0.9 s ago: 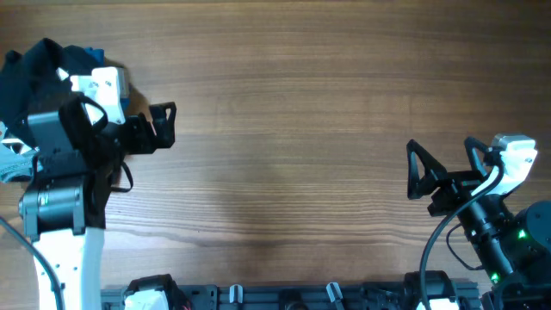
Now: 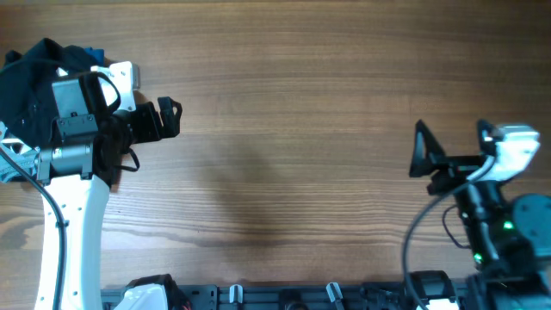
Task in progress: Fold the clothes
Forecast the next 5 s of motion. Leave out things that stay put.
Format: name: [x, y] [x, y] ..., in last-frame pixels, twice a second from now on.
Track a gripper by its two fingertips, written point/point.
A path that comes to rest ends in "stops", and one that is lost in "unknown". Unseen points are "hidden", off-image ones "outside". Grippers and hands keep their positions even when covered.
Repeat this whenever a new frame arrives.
robot's left gripper: [134, 113]/[177, 108] [134, 113]/[177, 109] [134, 113]/[177, 109] [134, 113]/[177, 109] [122, 85]/[173, 89] [123, 149]/[174, 150] [134, 164]/[181, 164] stops
robot's right gripper: [421, 127]/[478, 125] [396, 157]/[445, 152] [385, 162]/[430, 158] stops

